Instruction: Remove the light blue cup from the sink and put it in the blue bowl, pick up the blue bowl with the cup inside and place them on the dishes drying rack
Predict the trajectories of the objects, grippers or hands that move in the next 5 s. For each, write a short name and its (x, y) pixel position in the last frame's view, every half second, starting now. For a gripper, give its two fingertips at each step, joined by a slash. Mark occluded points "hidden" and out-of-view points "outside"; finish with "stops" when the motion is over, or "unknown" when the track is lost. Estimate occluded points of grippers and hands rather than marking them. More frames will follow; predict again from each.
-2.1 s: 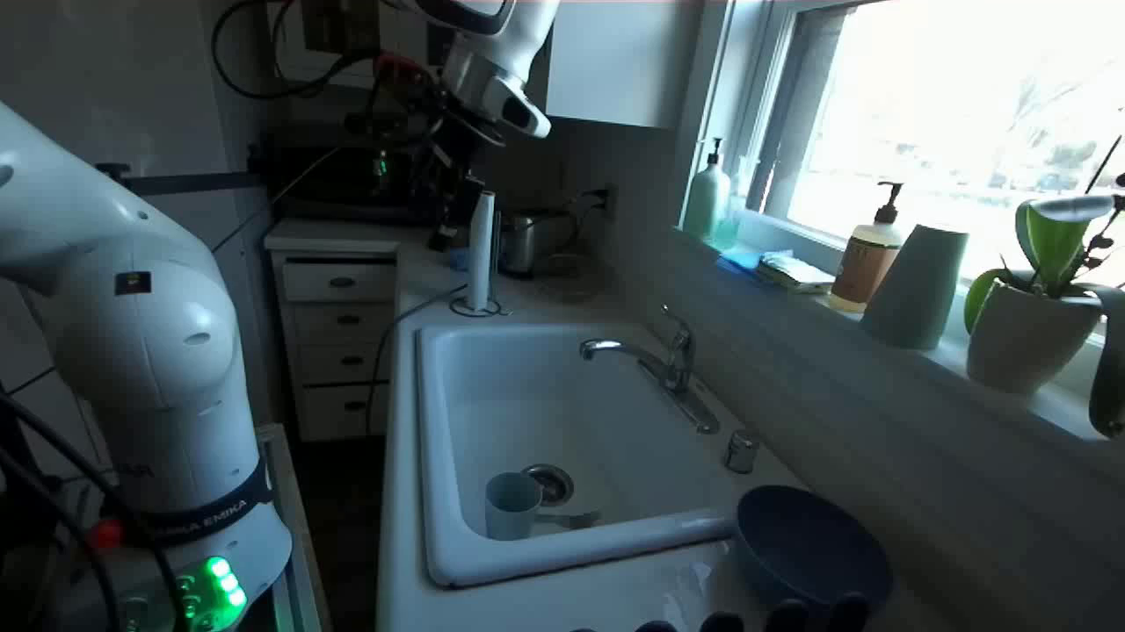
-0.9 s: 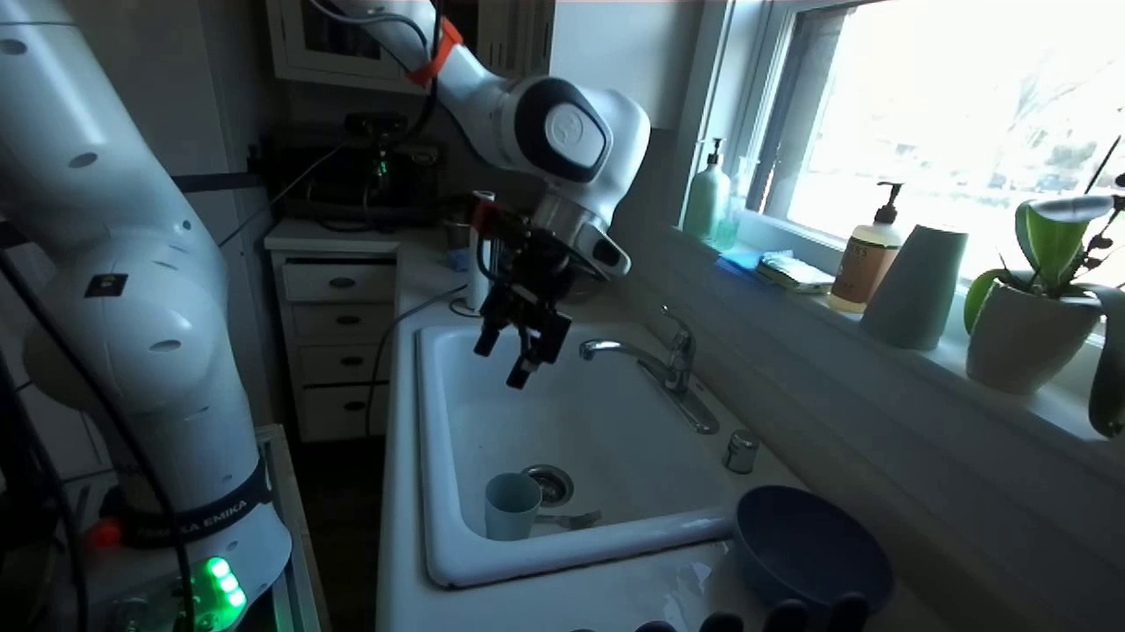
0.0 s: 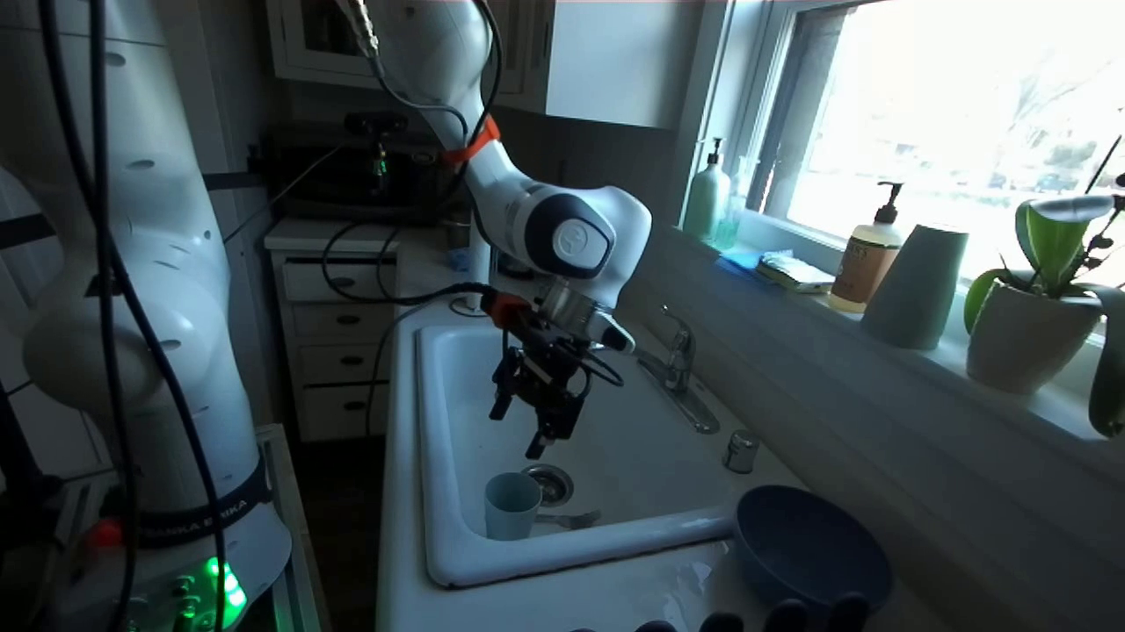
light blue cup: (512, 506) (512, 506) (512, 506) (512, 505) (513, 503) (520, 490) (552, 431) (617, 402) (705, 393) (784, 405) (826, 497)
gripper: (532, 456)/(498, 420) (553, 489)/(514, 453) (552, 514)/(510, 477) (546, 521)/(515, 496) (534, 518)/(526, 511) (541, 508)/(539, 507) (574, 445)/(572, 443) (595, 402)/(592, 401) (682, 364)/(680, 362) (819, 409)/(817, 407) (849, 503)/(847, 501)

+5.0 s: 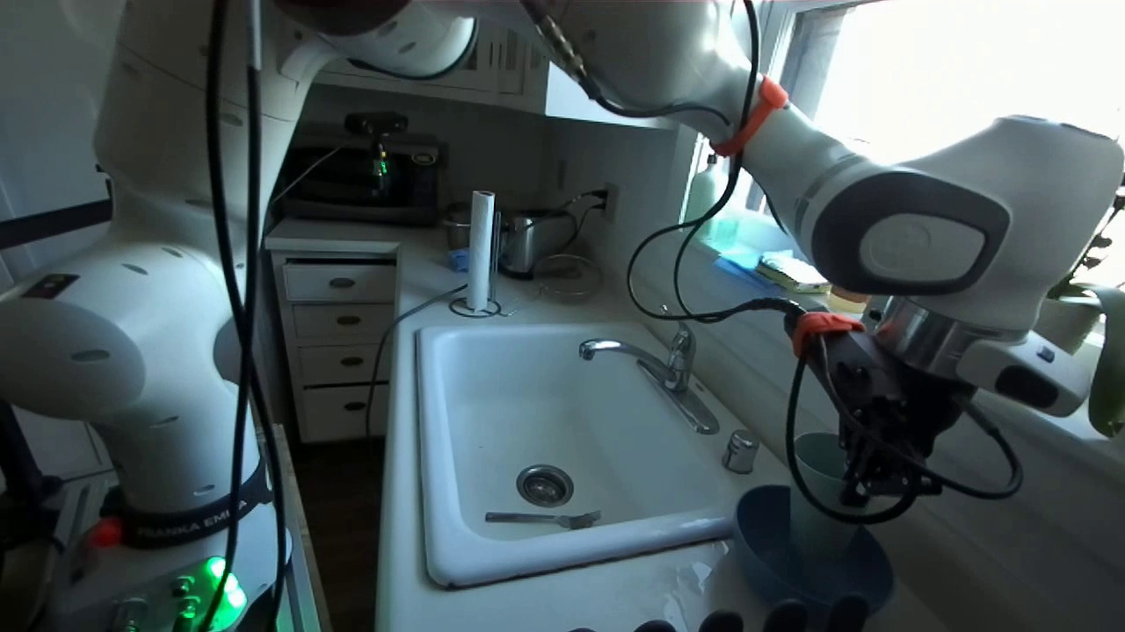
light blue cup: (826, 497) (833, 527) (838, 537) (840, 535) (840, 535) (840, 535) (840, 535) (841, 534) (845, 526) (864, 494) (931, 470)
dark blue bowl: (812, 553) (812, 553) (812, 553) (812, 553) (812, 553) (812, 553) (809, 552) (807, 549) (810, 541) (831, 511) (893, 490)
gripper: (849, 503)/(847, 501) (853, 536)/(848, 522) (864, 528)/(844, 480) (818, 459)/(780, 405) (746, 494)/(700, 441) (749, 512)/(692, 466) (737, 515)/(702, 489) (732, 505)/(728, 502) (740, 496)/(737, 494) (751, 464)/(748, 462) (797, 434)/(794, 432)

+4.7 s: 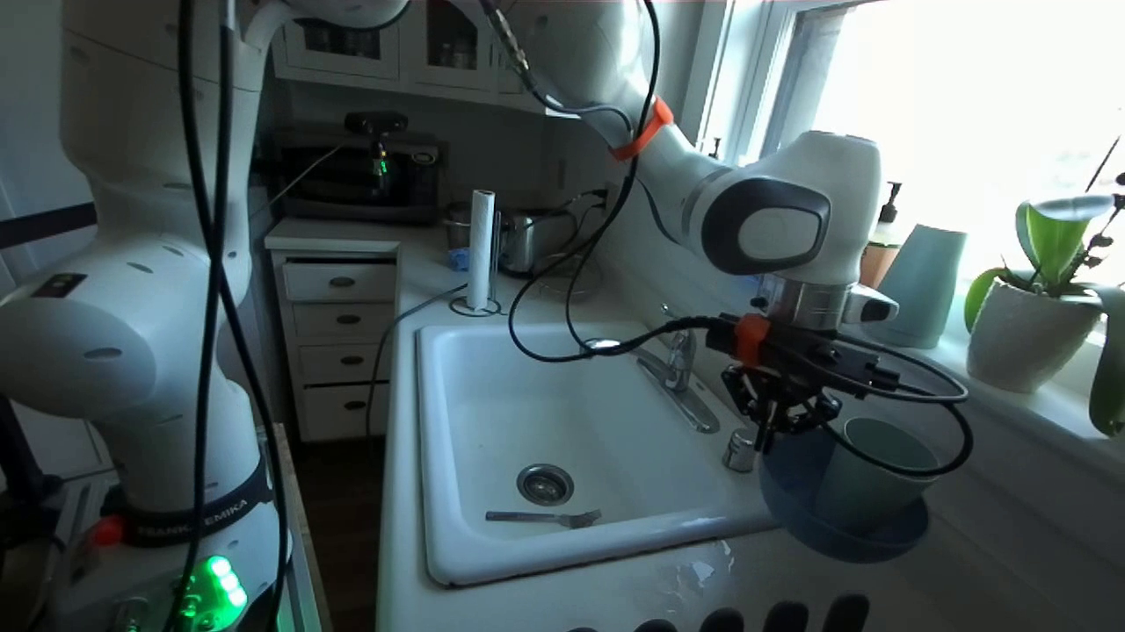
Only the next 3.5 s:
light blue cup: (875, 476) (979, 464) (1004, 523) (1008, 600) hidden hidden hidden hidden
dark blue bowl: (844, 493) (936, 487) (939, 536) (920, 599) hidden hidden hidden hidden
gripper: (765, 452)/(762, 450) (828, 425)/(825, 424) (872, 484)/(868, 481) (869, 577)/(865, 572) (828, 629)/(825, 624) outside outside/(833, 630) (922, 612)/(851, 530)

